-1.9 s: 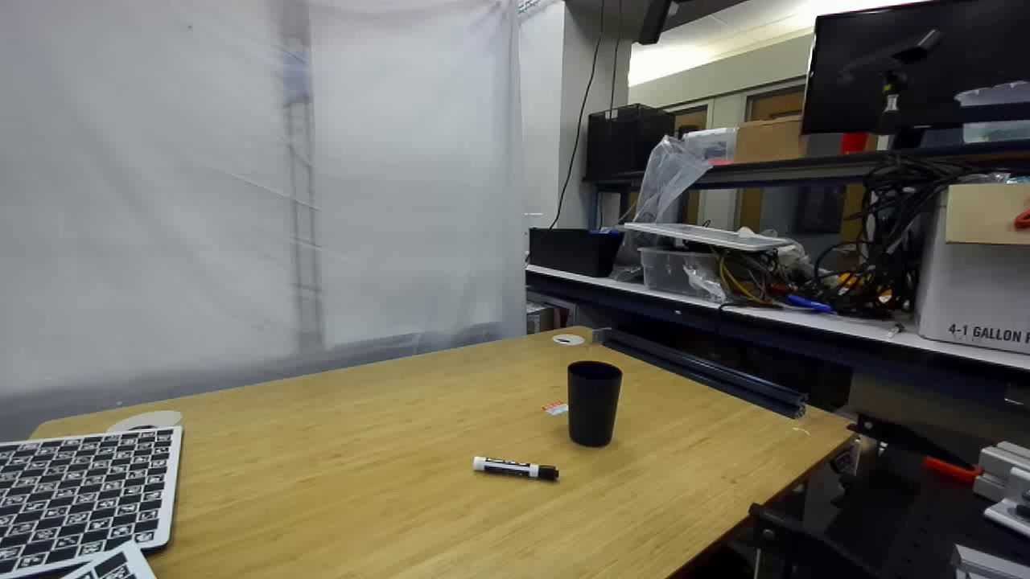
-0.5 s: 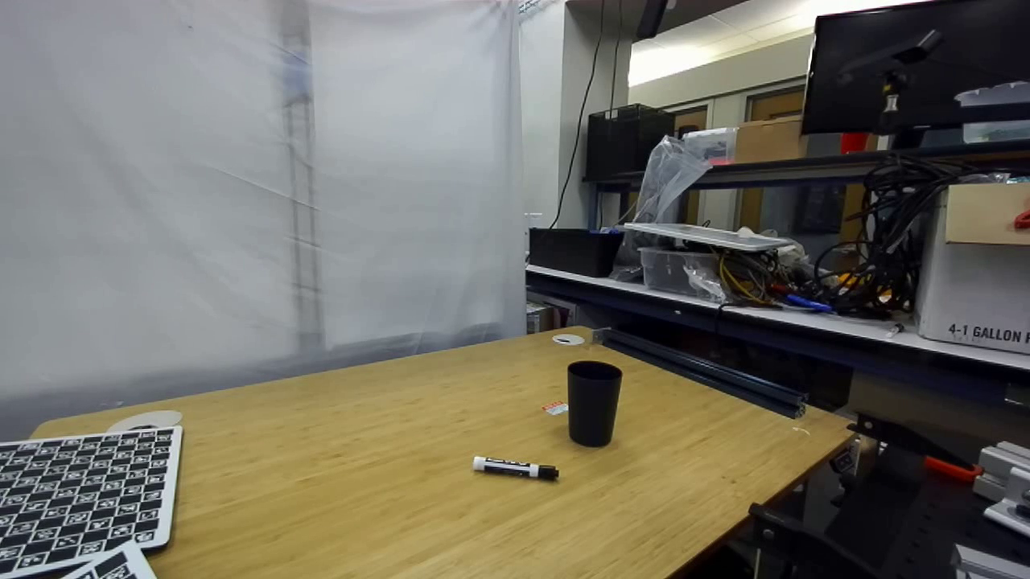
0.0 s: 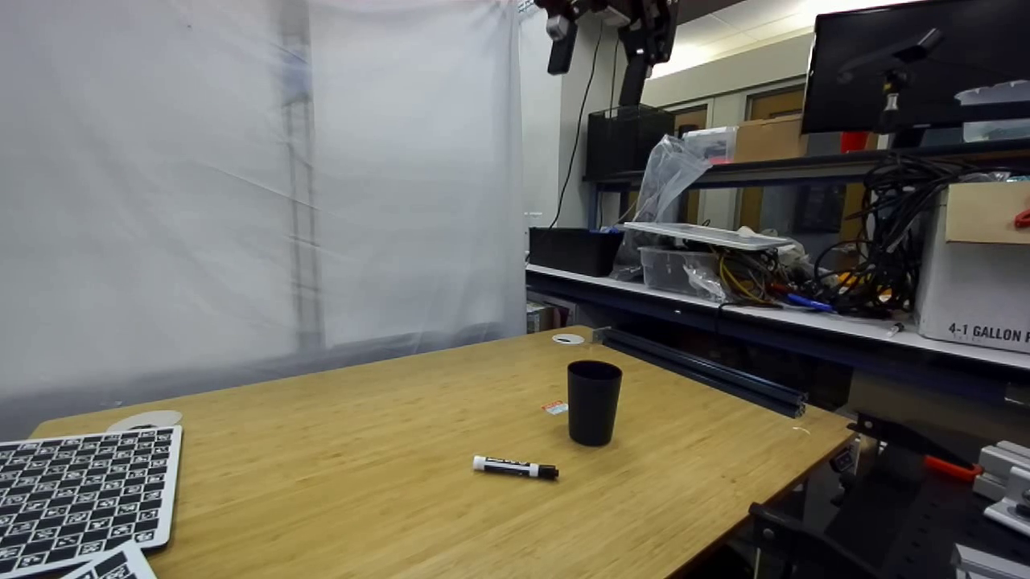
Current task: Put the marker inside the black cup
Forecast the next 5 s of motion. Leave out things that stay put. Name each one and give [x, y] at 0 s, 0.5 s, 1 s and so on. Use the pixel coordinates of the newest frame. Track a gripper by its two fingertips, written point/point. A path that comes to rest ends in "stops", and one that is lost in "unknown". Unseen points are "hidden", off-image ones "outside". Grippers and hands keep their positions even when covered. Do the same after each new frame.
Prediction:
gripper: [623, 101]/[560, 72] [607, 160]/[551, 138] [608, 232]/[556, 224] [603, 293]/[554, 298] [582, 367]/[543, 385] [528, 379]/[489, 399] [512, 394]/[480, 410] [538, 409]/[518, 421] [540, 417]/[521, 433] [535, 436]/[517, 457] [529, 431]/[511, 453]

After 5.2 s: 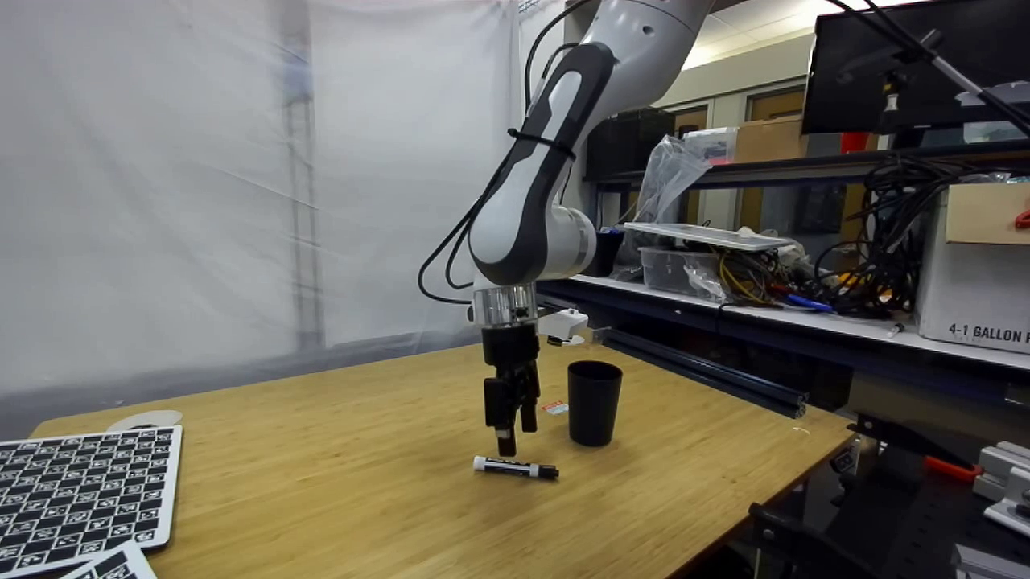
black and white marker: [515, 468] [515, 468] [515, 468] [515, 468] [516, 467] [516, 463] [513, 454] [511, 445] [518, 435] [517, 405] [525, 374]
gripper: [527, 430]/[509, 453] [527, 430]/[509, 453] [527, 430]/[509, 453] [531, 440]/[514, 464] [530, 453]/[520, 483] [530, 453]/[526, 469] [528, 455]/[526, 462] [523, 449]/[521, 456] [530, 438]/[528, 445] [523, 408]/[520, 414] [529, 368]/[527, 373]

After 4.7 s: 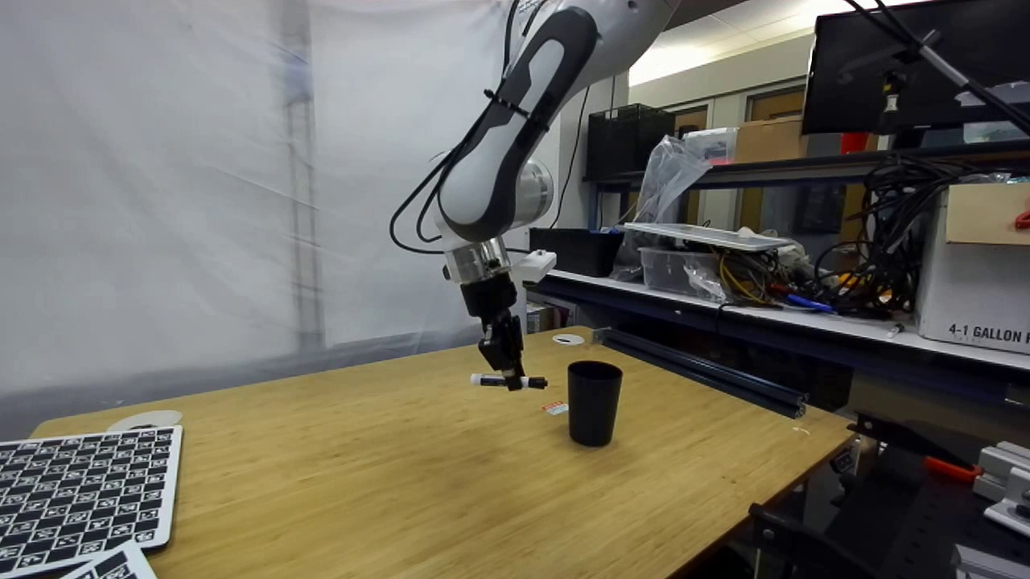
black and white marker: [509, 381] [539, 368] [576, 349] [609, 340] [619, 345] [619, 346] hidden hidden hidden hidden hidden
gripper: [518, 382]/[515, 387] [548, 366]/[546, 371] [585, 344]/[584, 349] [624, 339]/[625, 345] [637, 347]/[639, 352] [626, 341]/[628, 347] [625, 345]/[627, 351] [618, 338]/[625, 359] [583, 325]/[586, 353] [556, 322]/[550, 347] [521, 338]/[502, 356]

